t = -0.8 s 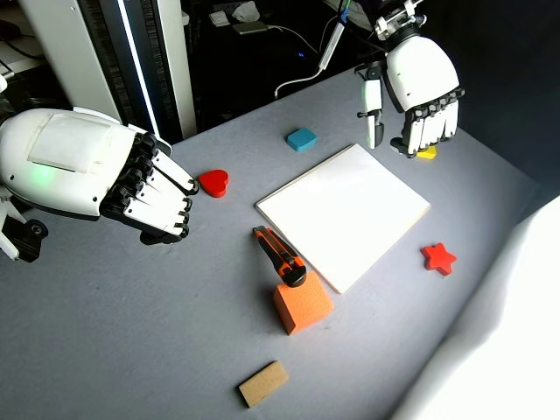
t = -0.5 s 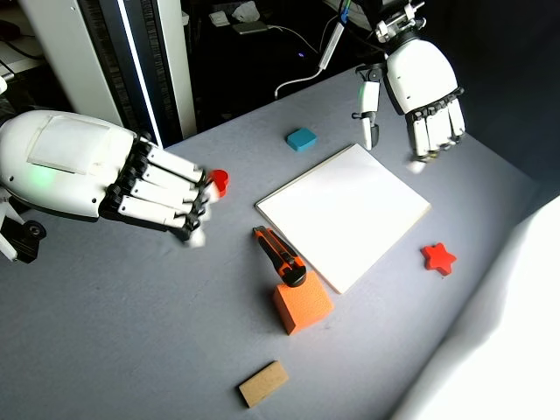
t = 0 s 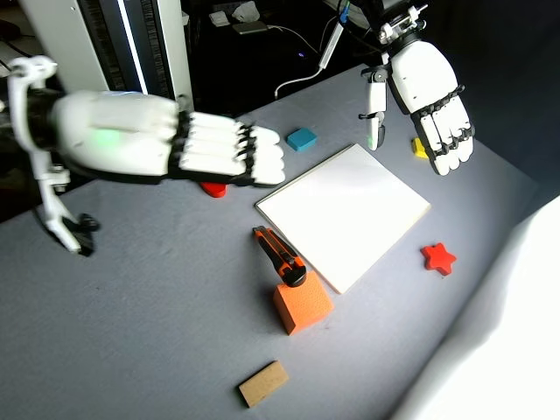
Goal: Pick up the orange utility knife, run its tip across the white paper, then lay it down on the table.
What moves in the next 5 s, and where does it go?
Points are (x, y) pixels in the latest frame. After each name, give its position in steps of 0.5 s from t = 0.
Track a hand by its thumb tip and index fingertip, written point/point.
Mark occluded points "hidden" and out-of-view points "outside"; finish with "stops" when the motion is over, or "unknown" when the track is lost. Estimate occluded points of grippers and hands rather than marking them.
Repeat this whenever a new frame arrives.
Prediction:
orange cube: (303, 304) (303, 304) (303, 304) (303, 304) (303, 304) (301, 304) (291, 304) (282, 305) (274, 310) stops
left robot hand: (201, 150)/(278, 137) (222, 233)/(302, 187) (234, 247)/(314, 204) (246, 259)/(325, 217) (254, 266)/(328, 225) (258, 272)/(326, 234) (266, 266)/(312, 238) (274, 259)/(298, 242) (273, 264)/(289, 247) (310, 251)/(324, 233) (349, 238)/(353, 217)

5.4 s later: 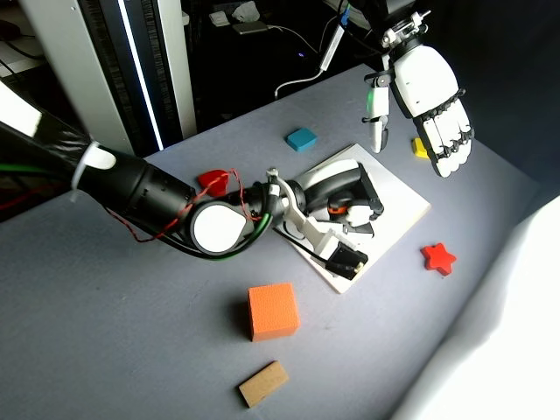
orange and black utility knife: (339, 207) (336, 209) (320, 207) (322, 203) hidden hidden hidden hidden (229, 239) (223, 237) (219, 236)
left robot hand: (367, 233)/(362, 210) (365, 232)/(359, 211) (349, 230)/(343, 208) (354, 226)/(348, 204) (329, 227)/(334, 206) (264, 242)/(286, 227) (250, 239)/(291, 226) (239, 235)/(297, 221) (230, 230)/(302, 215) (215, 221)/(266, 213) (206, 215)/(245, 212)
right robot hand: (377, 151)/(444, 175) (377, 152)/(444, 176) (376, 152)/(444, 177) (376, 152)/(444, 177) (376, 152)/(444, 177) (375, 152)/(444, 177) (375, 152)/(443, 177) (375, 152)/(443, 177) (374, 152)/(443, 178) (376, 152)/(431, 175) (376, 151)/(423, 174)

